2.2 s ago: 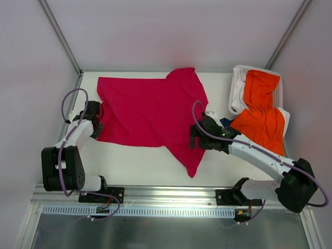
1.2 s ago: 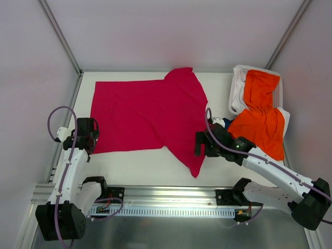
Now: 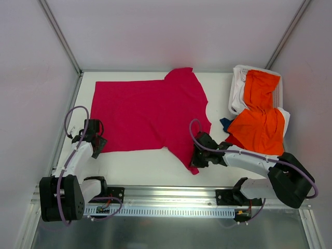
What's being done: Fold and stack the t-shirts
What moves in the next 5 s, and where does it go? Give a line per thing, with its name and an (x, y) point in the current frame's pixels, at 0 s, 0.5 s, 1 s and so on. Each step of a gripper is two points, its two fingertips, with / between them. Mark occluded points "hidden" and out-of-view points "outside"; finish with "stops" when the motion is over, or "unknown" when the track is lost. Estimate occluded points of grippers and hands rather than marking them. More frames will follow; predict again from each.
crimson t-shirt: (155, 115) (156, 117) (155, 117) (154, 113) (153, 108) (154, 106) stops
robot's left gripper: (96, 153)/(101, 145) (98, 155)/(104, 144) (101, 147)/(102, 147) (101, 138)/(101, 138) (101, 125)/(101, 125) (103, 120)/(103, 119) (104, 115)/(105, 114) (97, 107)/(107, 93) (90, 91)/(99, 78) (87, 93)/(96, 80) (94, 88)/(100, 76)
robot's right gripper: (190, 166)/(190, 166) (197, 167)/(197, 167) (198, 166)/(198, 166) (199, 145)/(199, 145) (192, 121)/(192, 121) (193, 108)/(193, 108) (195, 103)/(195, 103) (192, 85)/(208, 88) (201, 64)/(214, 71) (200, 73)/(211, 81) (201, 69)/(210, 77)

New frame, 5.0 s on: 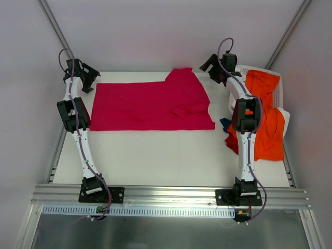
crimson t-shirt: (155, 104) (155, 104) (155, 104) (155, 104) (155, 104) (155, 104) (154, 105) (154, 105) (155, 107) (155, 110) (154, 114)
robot's left gripper: (93, 89)/(100, 76) (100, 85)/(104, 76) (102, 84)/(105, 77) (103, 84)/(104, 81) (104, 84)/(104, 83) (103, 84)/(103, 84) (102, 86)/(102, 85) (97, 81)/(97, 81) (96, 90)/(96, 90) (89, 97)/(89, 96) (87, 103)/(87, 102)
robot's right gripper: (201, 69)/(211, 77) (197, 72)/(204, 81) (190, 69)/(196, 78) (185, 74)/(187, 77) (187, 77)/(187, 77) (192, 81)/(192, 81) (195, 76)/(195, 76) (195, 73)/(195, 73) (198, 77)/(198, 77) (199, 84)/(199, 84) (200, 96)/(200, 96)

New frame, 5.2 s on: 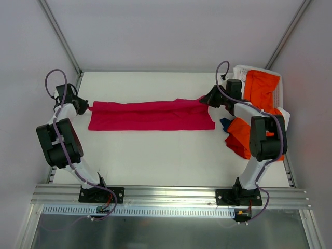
crimson t-shirt: (154, 115) (154, 116) (154, 116) (154, 116) (154, 116) (154, 116) (154, 116) (151, 114) (136, 110) (120, 107) (120, 107)
robot's left gripper: (87, 106)/(87, 106) (82, 121)/(90, 106) (105, 90)/(116, 78) (174, 97)/(184, 93) (179, 102)/(188, 99) (191, 96)/(201, 98) (192, 112)/(200, 112) (189, 108)/(200, 109) (163, 91)/(177, 90) (134, 63)/(147, 59) (90, 58)/(110, 50)
robot's right gripper: (201, 100)/(201, 100) (197, 109)/(208, 115) (198, 103)/(212, 106) (204, 114)/(219, 118) (206, 117)/(222, 120) (206, 119)/(221, 123) (206, 121)/(222, 124) (207, 121)/(222, 124) (207, 122)/(223, 125) (198, 125)/(213, 127) (151, 119)/(165, 117)

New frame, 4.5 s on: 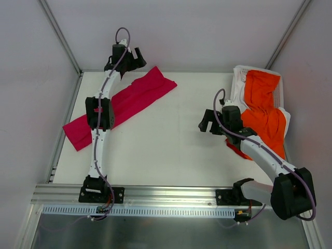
crimson t-shirt: (120, 107) (120, 107) (120, 107) (120, 107) (131, 107) (151, 106) (163, 109) (164, 111) (164, 111) (163, 111) (165, 114)
robot's left gripper: (133, 66)/(146, 62) (93, 53)/(113, 45) (86, 116)/(101, 107) (77, 135)/(88, 122) (95, 136)/(106, 124) (134, 138)/(149, 129) (160, 140)/(175, 130) (153, 99)/(170, 87) (117, 106)/(135, 95) (115, 109)/(133, 98) (115, 111)/(133, 101)
robot's right gripper: (199, 125)/(215, 127) (152, 117)/(166, 115) (160, 139)/(175, 136) (169, 142)/(183, 139) (174, 141)/(189, 139) (185, 140)/(200, 138) (190, 141)/(206, 140) (182, 136)/(187, 136) (148, 131)/(148, 131) (152, 146)/(152, 146) (164, 155)/(164, 155)

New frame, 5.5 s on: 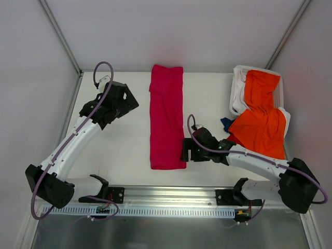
crimson t-shirt: (167, 118) (167, 118) (167, 118) (167, 118) (167, 118) (167, 118) (168, 118) (168, 116) (168, 109) (168, 102) (168, 99)
robot's left gripper: (117, 113)/(135, 103) (126, 148)/(143, 140) (137, 159)/(152, 151) (154, 155)/(166, 146) (154, 159)/(166, 151) (154, 160)/(166, 152) (156, 161)/(160, 159) (158, 161)/(158, 161) (163, 143)/(164, 142) (159, 116)/(160, 115) (162, 100)/(163, 100)
robot's right gripper: (181, 159)/(194, 158) (183, 151)/(200, 149) (183, 162)/(197, 162) (179, 159)/(193, 159) (182, 157)/(195, 156) (175, 159)/(186, 159) (183, 163)/(183, 163) (184, 160)/(184, 160) (180, 143)/(180, 143) (181, 117)/(181, 117) (179, 104)/(179, 104)

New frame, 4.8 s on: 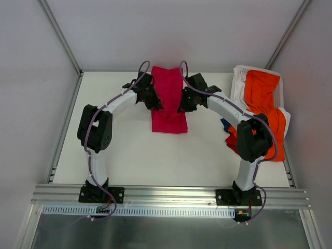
robot's left gripper: (163, 108)/(163, 108) (157, 100)/(159, 98) (145, 91)/(156, 81) (136, 87)/(147, 77) (136, 97)/(147, 88) (136, 98)/(147, 88) (133, 105)/(145, 95) (148, 128)/(160, 119) (144, 131)/(156, 120) (148, 127)/(158, 116) (152, 122)/(158, 115)
robot's right gripper: (179, 111)/(179, 111) (173, 100)/(186, 104) (177, 96)/(192, 100) (171, 89)/(177, 90) (168, 117)/(168, 117) (172, 101)/(172, 101) (195, 92)/(208, 100) (187, 120)/(201, 126) (181, 120)/(194, 126) (179, 117)/(187, 122) (181, 121)/(181, 121)

